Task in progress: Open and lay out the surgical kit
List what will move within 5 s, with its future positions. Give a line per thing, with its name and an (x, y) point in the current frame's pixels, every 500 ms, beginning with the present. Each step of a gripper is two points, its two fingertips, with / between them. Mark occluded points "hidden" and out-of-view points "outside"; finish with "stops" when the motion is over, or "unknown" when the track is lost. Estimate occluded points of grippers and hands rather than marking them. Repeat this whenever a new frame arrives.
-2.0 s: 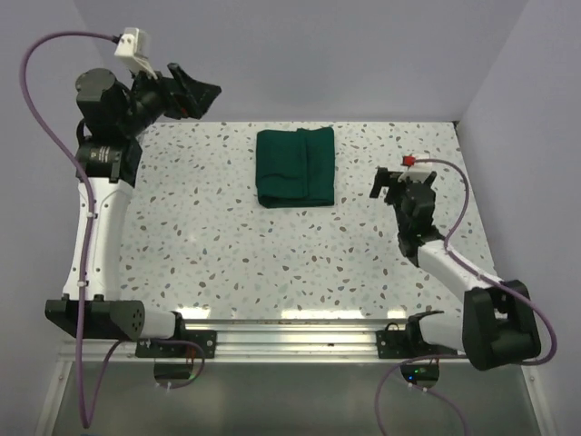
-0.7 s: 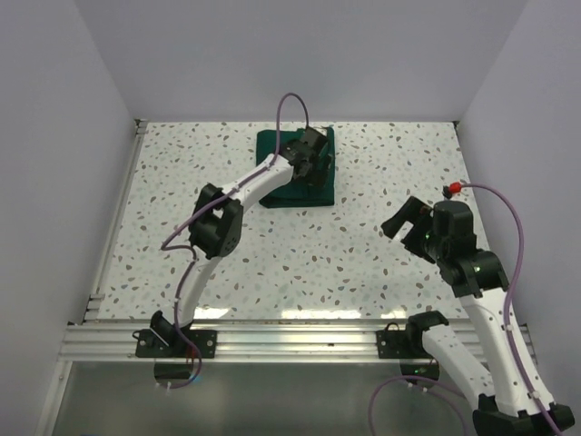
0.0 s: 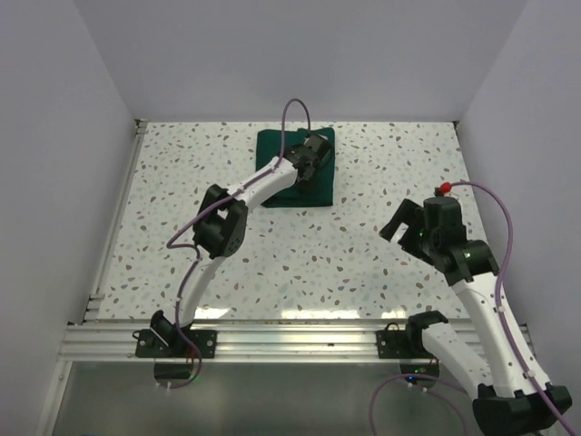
green surgical cloth: (295, 168) (288, 165) (267, 166) (267, 166) (267, 166) (267, 166) (269, 166) (283, 167) (293, 170) stops
robot's left gripper: (300, 185)/(300, 185) (232, 140)/(233, 140) (192, 189)/(221, 181) (189, 184)/(218, 175) (190, 205)/(219, 197) (193, 213)/(222, 206) (195, 214)/(223, 208) (195, 207)/(224, 201) (192, 216)/(221, 209) (189, 227)/(218, 219) (184, 235)/(214, 228)
robot's right gripper: (383, 231)/(411, 246) (372, 216)/(400, 230) (348, 175)/(376, 186) (271, 169)/(300, 170) (272, 181)/(299, 180) (280, 189)/(289, 188) (299, 180)/(299, 180) (370, 182)/(370, 182) (392, 191)/(407, 195) (365, 143)/(374, 147) (373, 155)/(381, 159)

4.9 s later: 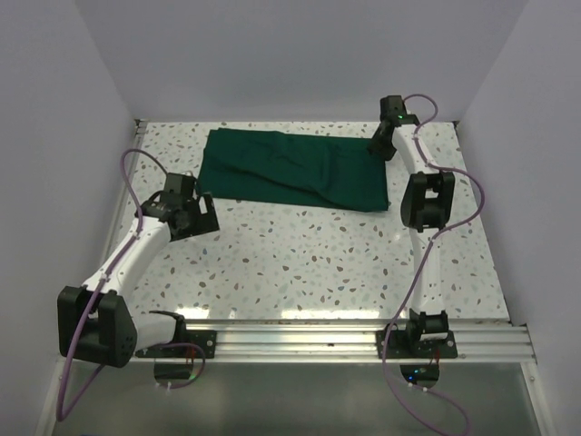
robot's left gripper: (185, 235)/(214, 228) (182, 237)/(212, 230) (181, 240)/(211, 232) (177, 244)/(207, 234) (169, 254)/(200, 243) (169, 260)/(200, 248) (170, 262)/(201, 249) (170, 262)/(201, 250) (170, 262)/(201, 249) (174, 259)/(204, 247) (184, 233)/(214, 221)
robot's right gripper: (372, 154)/(381, 159) (374, 155)/(387, 162) (380, 155)/(391, 161) (375, 130)/(385, 137) (369, 141)/(379, 147) (372, 143)/(382, 149) (376, 150)/(387, 156) (382, 163)/(391, 167) (389, 173)/(389, 173) (385, 173)/(385, 173) (366, 170)/(366, 170)

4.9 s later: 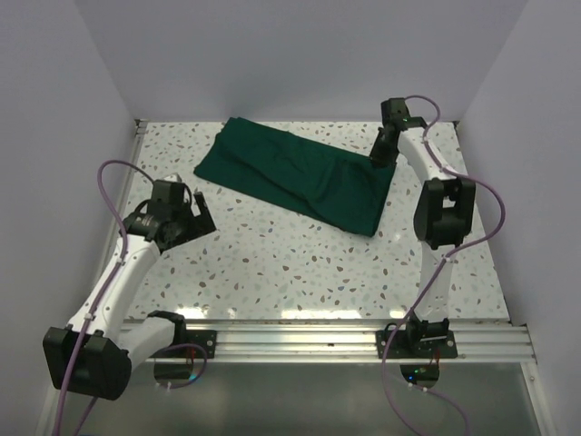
green surgical cloth: (296, 177) (301, 184) (280, 231) (280, 234) (280, 234) (280, 234) (280, 234) (280, 233) (283, 229) stops
steel instrument tray: hidden (297, 171) (295, 178) (295, 180) (295, 180) (295, 180) (296, 180) (293, 180) (284, 177) stops
steel scissors: hidden hidden (269, 173) (269, 174) (269, 174) (269, 174) (269, 175) (267, 176) (258, 178) stops
steel ring-handled forceps: hidden hidden (271, 174) (271, 175) (271, 175) (271, 175) (272, 176) (270, 177) (262, 179) stops
steel scissors: hidden hidden (271, 174) (271, 175) (271, 175) (271, 175) (271, 176) (269, 177) (260, 178) stops
robot's left gripper: (182, 239)/(212, 227) (187, 189)/(217, 178) (183, 190)/(213, 178) (184, 192)/(214, 181) (194, 167)/(222, 159) (195, 167)/(218, 161) (204, 163)/(221, 159) (218, 168)/(218, 168) (200, 174)/(200, 174) (177, 170)/(201, 163) (181, 155)/(208, 147)
robot's right gripper: (374, 167)/(374, 167) (292, 232)/(292, 232) (341, 321)/(356, 317) (315, 254)/(346, 253) (354, 192)/(381, 205) (374, 181)/(400, 193) (369, 194)/(393, 206) (377, 202)/(377, 202) (367, 182)/(367, 182) (354, 160)/(371, 175) (376, 173)/(392, 184)

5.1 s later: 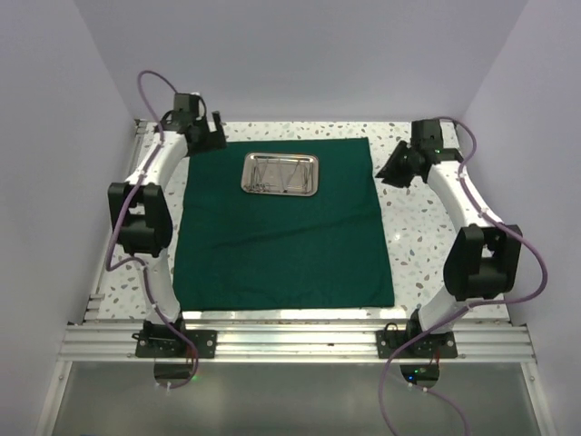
steel scissors: (255, 177) (255, 177) (255, 177) (255, 177) (255, 177) (255, 177) (255, 177) (255, 177) (255, 177) (254, 172) (241, 189)
robot's left gripper: (197, 153)/(224, 146) (244, 147)/(271, 144) (254, 159)/(281, 159) (251, 128)/(274, 123) (257, 169)/(271, 168) (248, 177)/(262, 176) (246, 177)/(259, 176) (250, 178)/(258, 177) (258, 176)/(258, 176) (260, 163)/(260, 163) (237, 193)/(237, 193)
robot's right gripper: (376, 177)/(382, 181) (345, 237)/(345, 237) (356, 259)/(356, 259) (361, 250)/(361, 250) (366, 252)/(366, 252) (367, 255)/(367, 255) stops

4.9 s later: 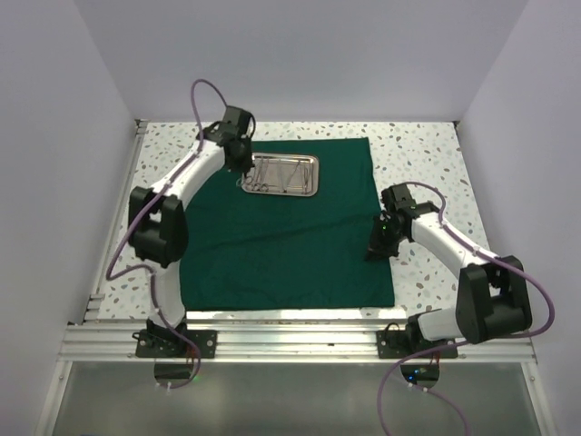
steel scissors: (245, 172) (228, 239) (222, 267) stops
steel ring-handled forceps: (258, 178) (258, 178) (258, 178) (258, 178) (258, 178) (258, 178) (259, 178) (259, 177) (258, 168) (232, 211) (229, 249)
robot's left gripper: (247, 170)/(247, 170) (223, 245)/(223, 245) (211, 256)/(233, 253) (241, 181)/(262, 181) (260, 171)/(278, 171) (251, 169)/(269, 169) (258, 170)/(262, 170) (260, 169)/(260, 169) (260, 161)/(260, 161) (235, 201)/(235, 201) (221, 248)/(233, 247)
robot's right gripper: (366, 258)/(366, 258) (367, 259)/(367, 259) (368, 261)/(368, 261) (372, 262)/(372, 262) (383, 273)/(383, 273) (384, 276)/(384, 276) (385, 276)/(385, 276) (384, 279)/(384, 279) (381, 276)/(381, 276) (371, 264)/(371, 264) (365, 253)/(365, 253)

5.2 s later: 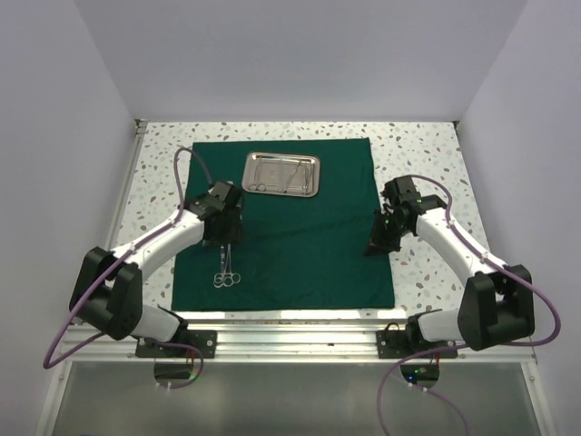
steel scissors: (257, 177) (257, 177) (257, 177) (257, 177) (257, 177) (254, 177) (251, 176) (249, 176) (244, 185) (237, 225) (231, 267)
robot's left gripper: (219, 242)/(237, 241) (250, 168)/(266, 168) (257, 169)/(271, 170) (253, 168)/(268, 169) (258, 163)/(266, 163) (250, 161)/(256, 161) (252, 163)/(252, 163) (252, 164)/(252, 164) (249, 156)/(249, 156) (237, 219)/(237, 219) (228, 246)/(230, 246)
robot's right gripper: (366, 254)/(366, 254) (372, 257)/(372, 257) (383, 265)/(383, 265) (384, 267)/(384, 267) (381, 266)/(381, 266) (379, 264)/(379, 264) (375, 261)/(375, 261) (373, 259)/(373, 259) (373, 258)/(373, 258) (373, 264)/(373, 264) (369, 266)/(369, 266)

